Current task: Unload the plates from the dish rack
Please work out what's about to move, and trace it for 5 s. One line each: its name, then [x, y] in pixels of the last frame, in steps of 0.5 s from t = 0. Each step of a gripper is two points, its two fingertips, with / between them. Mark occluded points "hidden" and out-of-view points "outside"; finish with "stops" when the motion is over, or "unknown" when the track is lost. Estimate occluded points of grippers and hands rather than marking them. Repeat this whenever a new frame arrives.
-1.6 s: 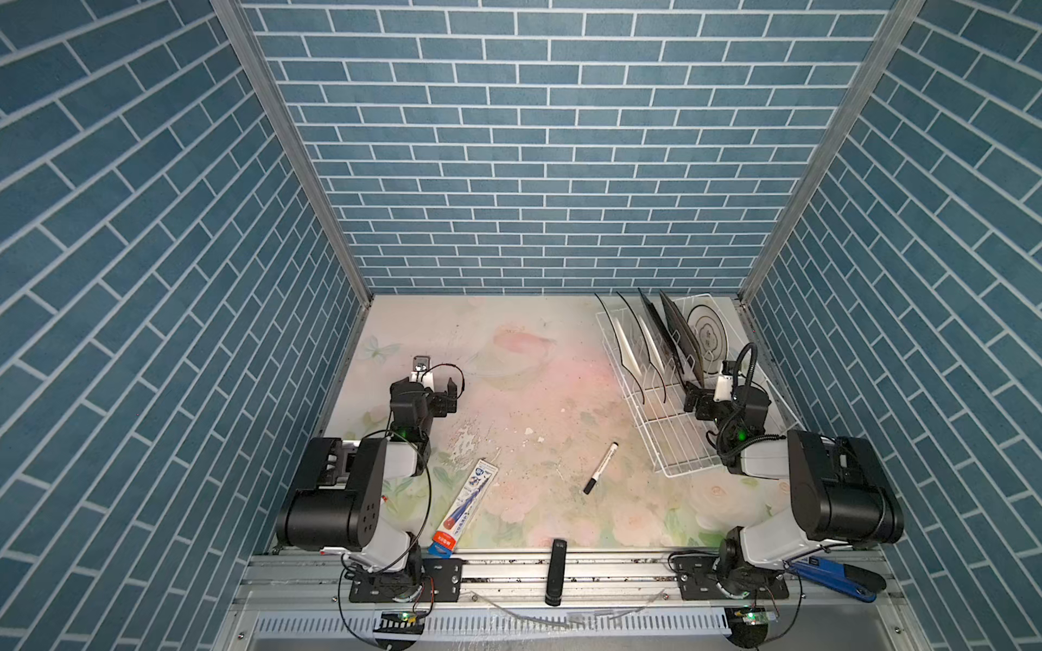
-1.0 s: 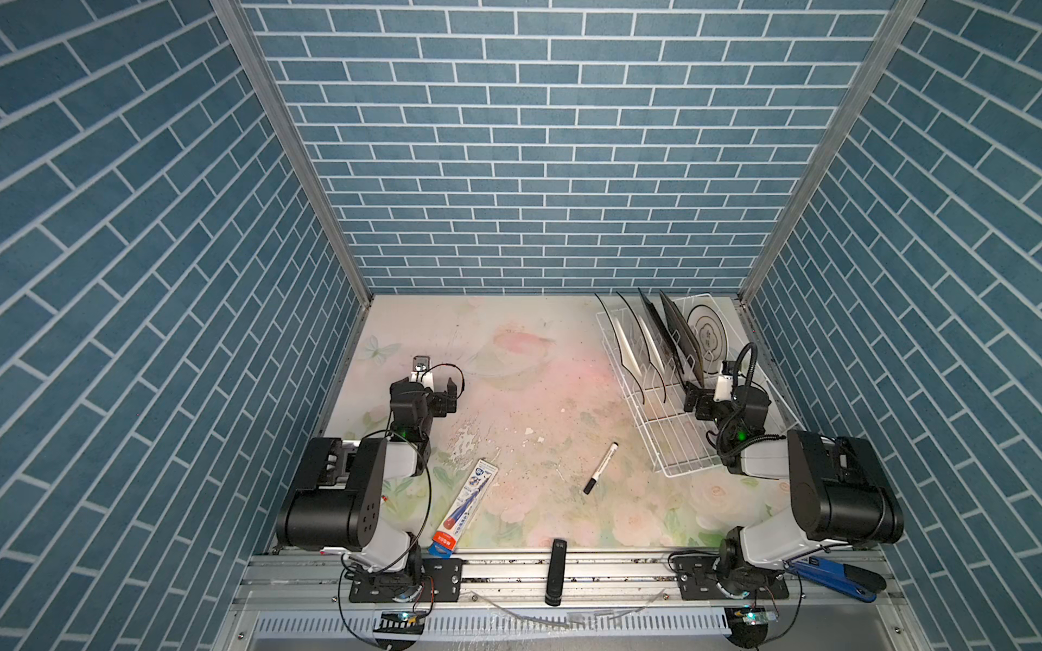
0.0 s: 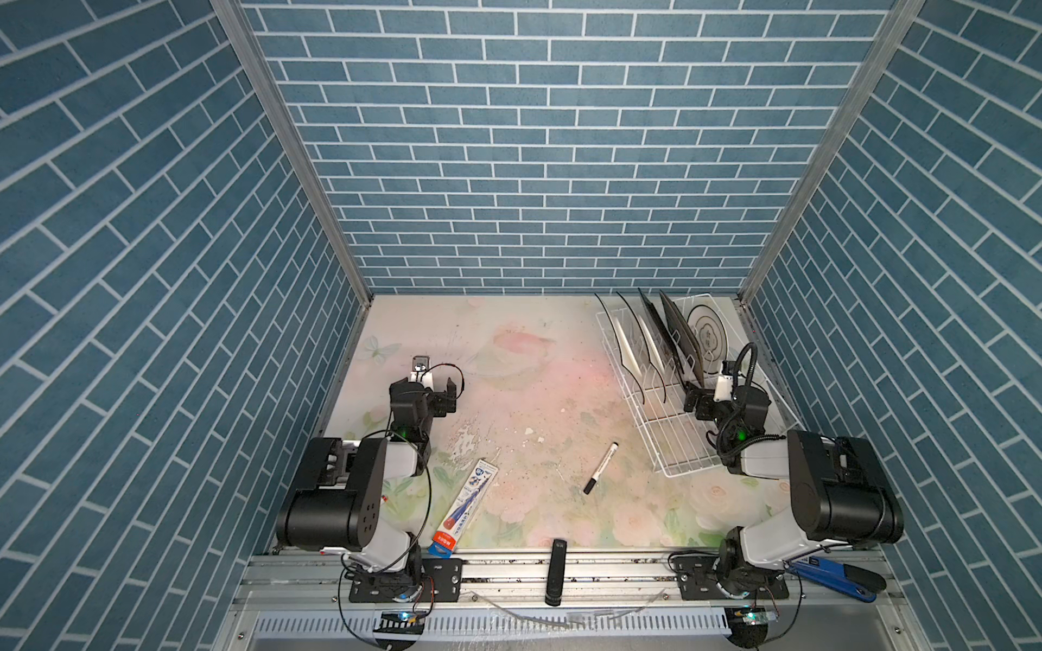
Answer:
robot's left gripper: [410, 380]/[449, 381] [399, 371]/[442, 370] [395, 354]/[440, 348] [431, 374]/[473, 370] [472, 388]/[510, 388] [481, 401]/[520, 401] [485, 400]/[524, 401] [485, 405]/[523, 406] stops
robot's right gripper: [686, 385]/[725, 387] [689, 380]/[729, 382] [708, 373]/[753, 374] [732, 367]/[779, 379] [721, 373]/[764, 390] [666, 373]/[706, 380] [619, 356]/[664, 348] [586, 341]/[631, 321] [586, 337]/[618, 312] [607, 335]/[630, 318] [605, 338]/[624, 323]

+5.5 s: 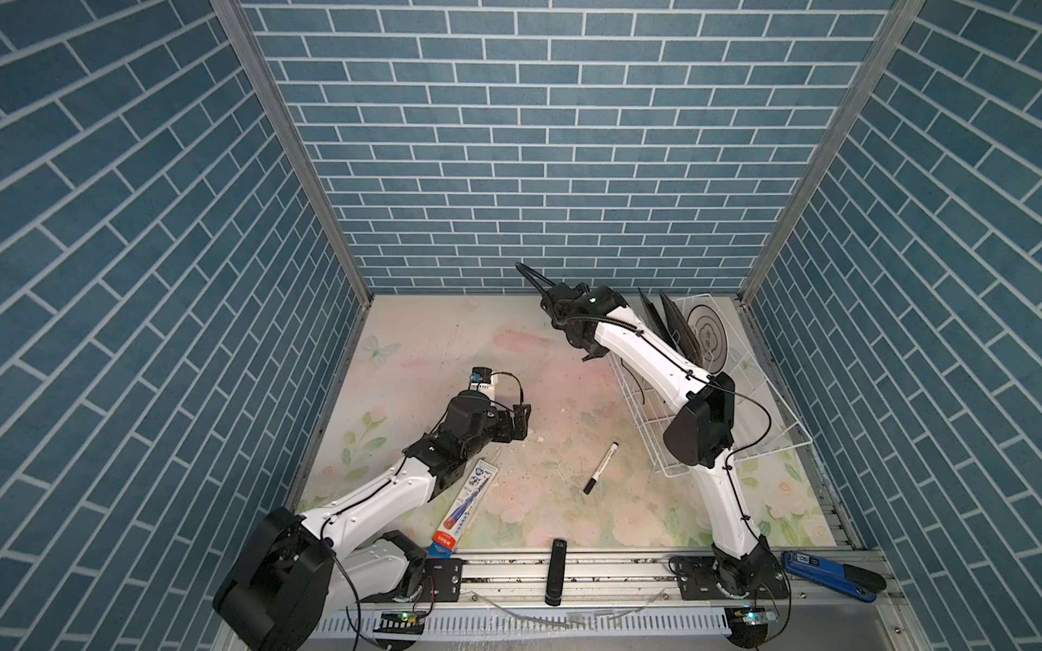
white square plate with black rim: [624, 347] [624, 347] [624, 347] [624, 347] [624, 347] [623, 346] [622, 345] [622, 344] [621, 337] [615, 331] [605, 329]

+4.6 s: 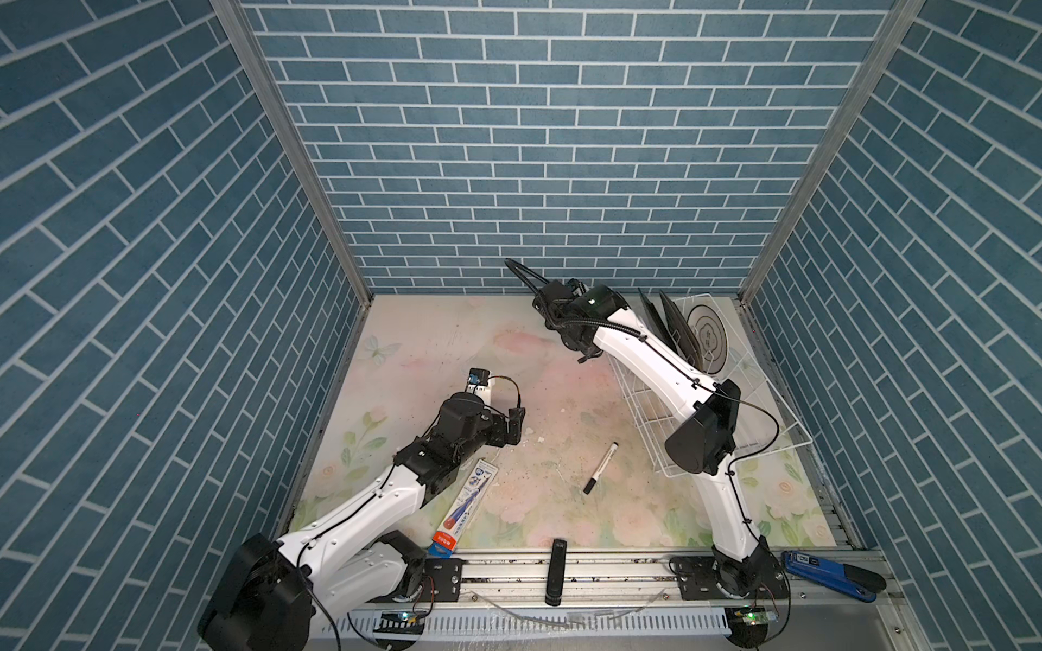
white square plate with black rim: [614, 330] [602, 328] [591, 326] [584, 323] [574, 329] [567, 341] [560, 338] [556, 339] [550, 337] [544, 332] [542, 327]
robot's left gripper: [486, 406]/[525, 412] [485, 405]/[523, 411] [482, 405]/[521, 411] [481, 405]/[520, 409] [473, 396]/[512, 398] [485, 380]/[519, 377] [499, 375]/[522, 367] [494, 360]/[512, 349] [504, 350]/[514, 340] [511, 338]/[515, 328] [515, 332]/[517, 325]
robot's right gripper: [612, 326]/[617, 322] [605, 323]/[610, 319] [593, 316]/[598, 312] [584, 309]/[588, 305] [581, 319]/[587, 316] [587, 341]/[592, 340] [584, 332]/[587, 334] [584, 340]/[587, 342] [579, 330]/[581, 332] [574, 330]/[575, 332] [572, 325]/[573, 327]

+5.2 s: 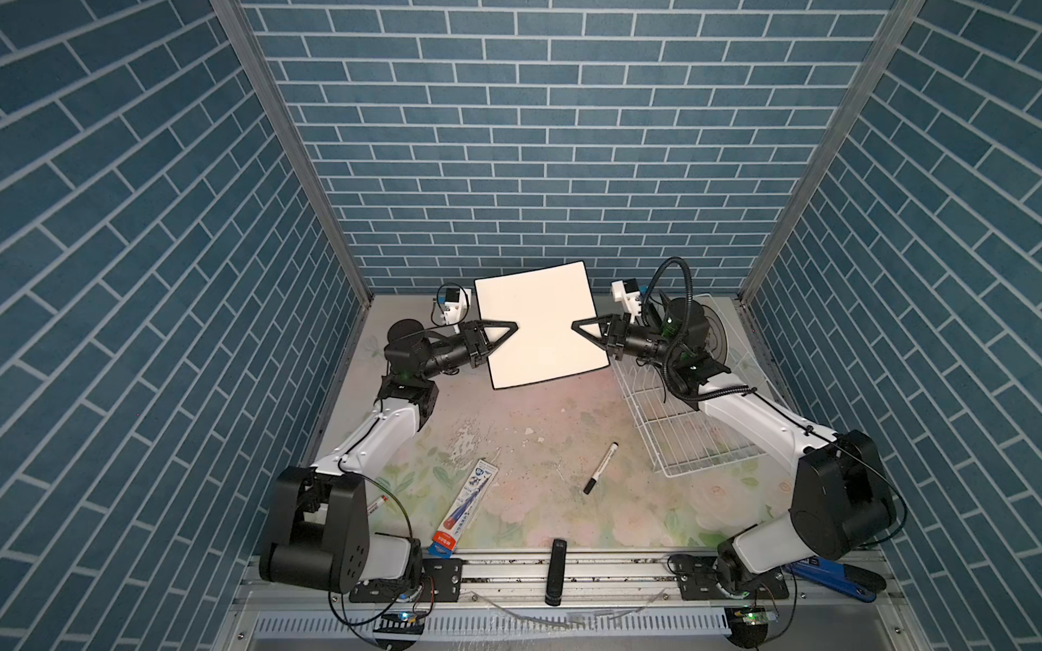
white square plate with black rim: [542, 325] [544, 327] [537, 327] [497, 330] [459, 334] [436, 345] [413, 355] [405, 357] [408, 352] stops
robot's left gripper: [516, 330]/[517, 327] [517, 331]/[517, 328] [512, 330]/[512, 328] [484, 330]/[485, 327] [438, 350]/[439, 347] [418, 367]/[418, 363] [405, 371]/[405, 368] [404, 383]/[403, 378] [402, 371]/[402, 367] [401, 357]/[401, 353] [408, 360]/[407, 356]
robot's right gripper: [572, 325]/[572, 328] [576, 316]/[577, 325] [598, 301]/[602, 318] [607, 303]/[616, 320] [610, 303]/[620, 319] [605, 307]/[617, 325] [603, 298]/[615, 316] stops

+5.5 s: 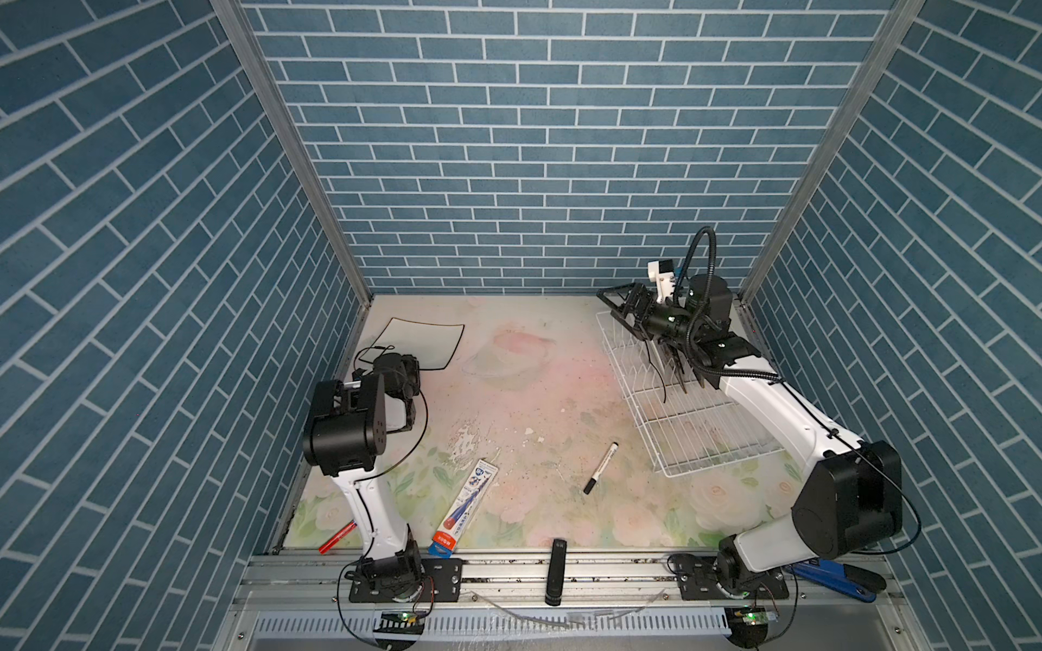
robot's left gripper: [410, 359]/[410, 355] [410, 359]/[407, 340] [410, 364]/[407, 339] [411, 374]/[409, 347] [414, 385]/[413, 355] [411, 392]/[412, 361] [407, 383]/[421, 353] [447, 368]/[475, 350] [457, 382]/[486, 366] [461, 387]/[489, 372] [475, 391]/[503, 376]
robot's right gripper: [599, 293]/[612, 311] [599, 293]/[612, 311] [602, 292]/[615, 309] [606, 290]/[618, 308] [611, 294]/[623, 310] [618, 302]/[633, 319] [625, 335]/[652, 348] [630, 339]/[666, 340] [635, 333]/[667, 326] [630, 329]/[654, 320] [631, 329]/[651, 320]

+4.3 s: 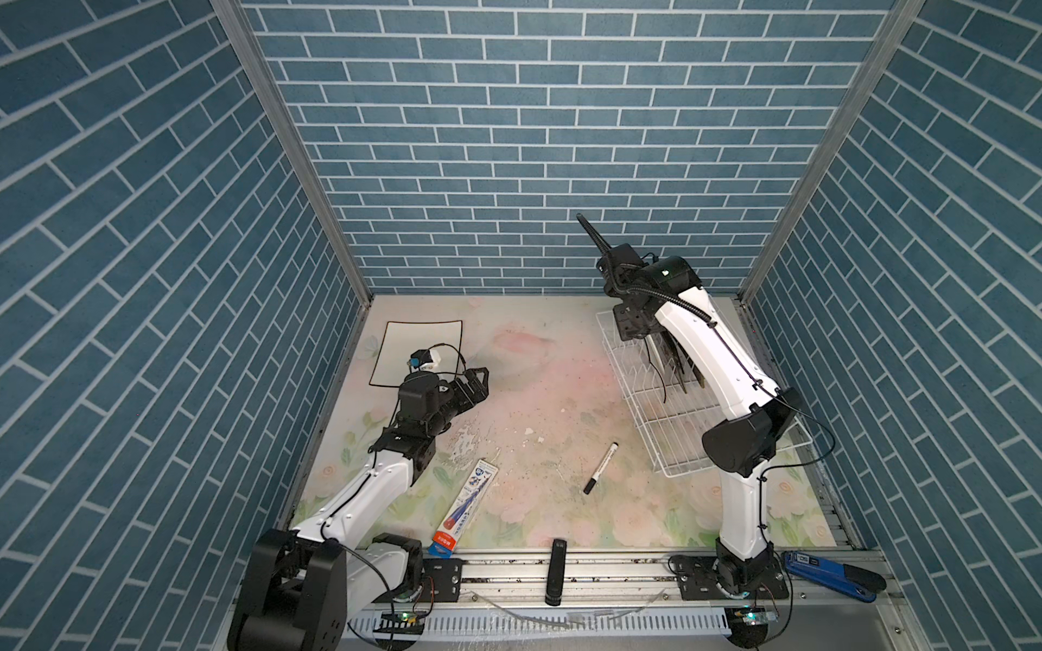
robot's left gripper: [459, 387]/[488, 371] [469, 387]/[497, 373] [477, 391]/[505, 376] stops

